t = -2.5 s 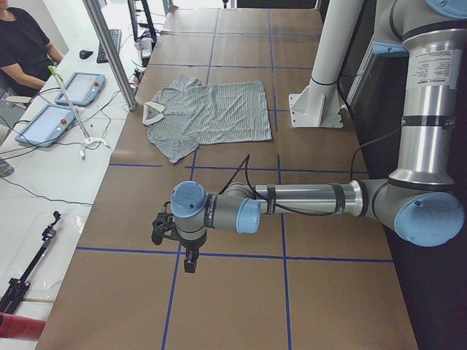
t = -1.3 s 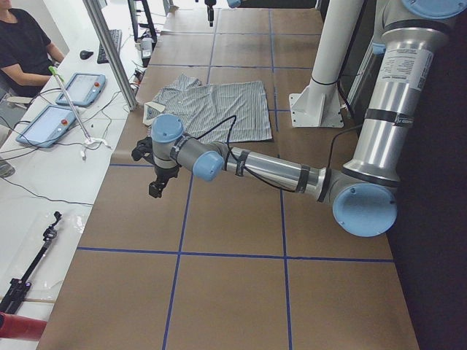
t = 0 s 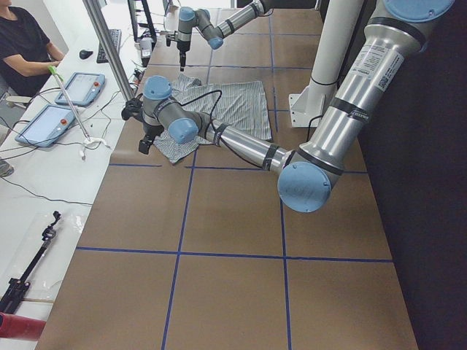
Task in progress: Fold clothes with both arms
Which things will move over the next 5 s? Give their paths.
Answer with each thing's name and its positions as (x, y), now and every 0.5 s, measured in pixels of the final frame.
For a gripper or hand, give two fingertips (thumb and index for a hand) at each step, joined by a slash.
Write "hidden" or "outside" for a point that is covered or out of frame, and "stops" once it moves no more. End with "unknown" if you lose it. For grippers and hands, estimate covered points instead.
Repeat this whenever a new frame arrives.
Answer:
robot's left gripper: (146, 153)/(158, 137) (146, 151)/(158, 135) (146, 150)/(157, 134) (146, 148)/(157, 132) (146, 148)/(157, 131) (145, 146)/(157, 130) stops
robot's right gripper: (182, 72)/(182, 65) (182, 77)/(182, 69) (182, 80)/(181, 73) (182, 80)/(182, 73) (182, 79)/(182, 75) (181, 77)/(181, 77) (181, 78)/(181, 77) (180, 87)/(180, 87) (178, 97)/(178, 97) (179, 100)/(179, 100) (180, 103)/(179, 100)

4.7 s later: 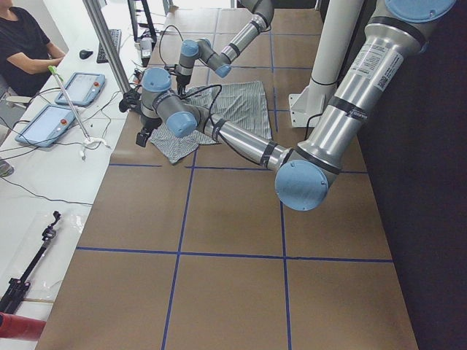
robot's left gripper: (143, 146)/(155, 129) (144, 144)/(154, 127) (153, 143)/(159, 126) (174, 153)/(175, 139) (174, 165)/(175, 151) (174, 168)/(175, 154) (174, 167)/(174, 155) (173, 163)/(174, 158) (174, 146)/(174, 145) (175, 120)/(175, 120) (171, 117)/(171, 117)
robot's right gripper: (179, 101)/(179, 101) (179, 103)/(178, 98) (174, 89)/(174, 79) (182, 65)/(184, 58) (188, 61)/(190, 54) stops

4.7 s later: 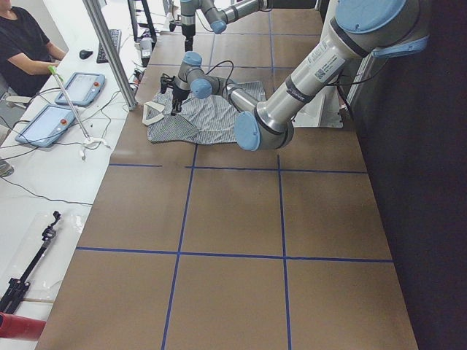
human hand on the left: outside outside outside (9, 19)/(12, 16) (14, 48)/(17, 49) (19, 77)/(22, 82) (23, 96)/(26, 104) stops
robot's left gripper: (173, 116)/(173, 116) (171, 119)/(171, 115) (178, 119)/(179, 106) (199, 122)/(200, 108) (219, 123)/(220, 108) (222, 123)/(223, 109) (222, 124)/(223, 110) (222, 124)/(223, 109) (222, 123)/(223, 109) (224, 124)/(224, 109) (247, 134)/(244, 121)
robot's right gripper: (189, 60)/(191, 53) (190, 60)/(192, 53) (193, 61)/(195, 54) (217, 67)/(220, 61) (246, 78)/(248, 71) (259, 83)/(260, 75) (261, 87)/(262, 78) (260, 88)/(261, 80) (261, 86)/(261, 84) (260, 84)/(260, 84) (259, 81)/(259, 81)

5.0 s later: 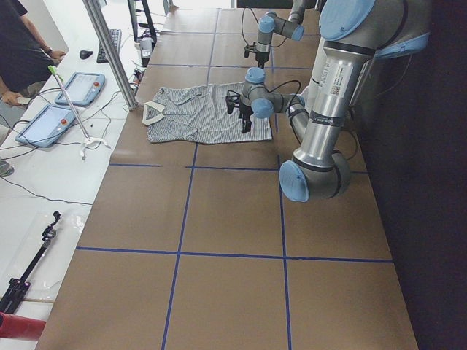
striped polo shirt: (208, 114) (209, 113) (209, 113) (209, 113) (209, 113) (209, 113) (209, 113) (209, 112) (217, 110) (226, 108) (229, 107)
human hand on the left: (21, 96)/(25, 104) (21, 96)/(25, 104) (21, 96)/(25, 104) (21, 96)/(25, 104) (21, 96)/(25, 104) (22, 95)/(25, 104) (23, 96)/(26, 104) (25, 111)/(26, 118) (23, 114)/(23, 121) (21, 117)/(20, 123) (21, 117)/(19, 124)
robot's left gripper: (244, 133)/(242, 120) (265, 141)/(261, 128) (272, 144)/(267, 131) (275, 144)/(270, 132) (273, 143)/(269, 133) (271, 141)/(268, 135) (269, 139)/(268, 137) (268, 136)/(268, 135) (270, 129)/(270, 129) (284, 117)/(284, 117) (289, 111)/(289, 111)
robot's right gripper: (259, 81)/(259, 81) (259, 80)/(259, 80) (258, 79)/(258, 79) (258, 79)/(258, 79) (257, 79)/(257, 79) (257, 79)/(257, 79) (257, 79)/(257, 78) (257, 78)/(257, 78) (261, 75)/(261, 74) (281, 69)/(281, 69) (289, 66)/(289, 66)

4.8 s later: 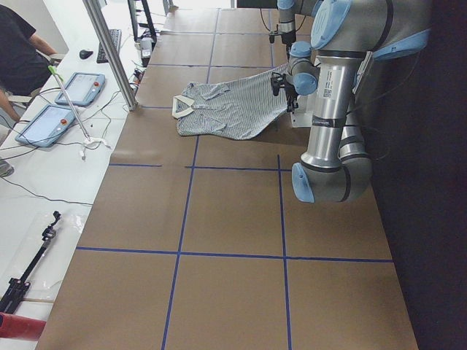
striped polo shirt: (232, 106) (225, 107) (219, 108) (214, 109) (210, 109) (208, 110) stops
human hand on the left: (20, 118)/(18, 125) (22, 116)/(21, 122) (24, 114)/(24, 120) stops
robot's left gripper: (289, 112)/(289, 111) (285, 108)/(285, 107) (254, 110)/(254, 110) (227, 114)/(227, 113) (201, 124)/(201, 124) (192, 131)/(192, 131) (186, 129)/(186, 128) (185, 125)/(185, 125) (186, 130)/(184, 119) (190, 128)/(187, 114) (195, 123)/(193, 107)
robot's right gripper: (291, 67)/(291, 67) (276, 67)/(276, 67) (243, 66)/(243, 65) (218, 67)/(218, 67) (197, 74)/(197, 74) (189, 74)/(189, 74) (187, 74)/(188, 74) (188, 76)/(188, 75) (189, 77)/(192, 73) (208, 78)/(212, 72) (225, 84)/(228, 77)

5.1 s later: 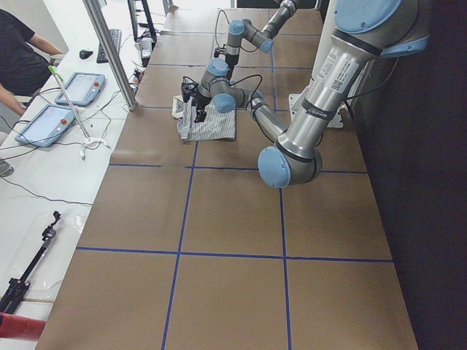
striped polo shirt: (207, 112) (207, 112) (207, 112) (207, 112) (213, 107) (219, 102) (232, 97) (248, 92) stops
robot's left gripper: (196, 122)/(193, 107) (197, 122)/(195, 107) (198, 123)/(195, 107) (198, 123)/(196, 108) (198, 122)/(196, 107) (199, 120)/(196, 105) (203, 120)/(201, 105) (208, 117)/(205, 102) (231, 120)/(226, 107) (250, 121)/(242, 110) (255, 123)/(247, 112)
robot's right gripper: (227, 85)/(229, 78) (231, 88)/(233, 80) (232, 88)/(233, 83) (232, 87)/(233, 83) (231, 83)/(231, 83) (239, 77)/(239, 77) (273, 73)/(273, 73) (292, 75)/(292, 74) (272, 72)/(275, 67) (257, 65)/(261, 60) (254, 63)/(258, 59)

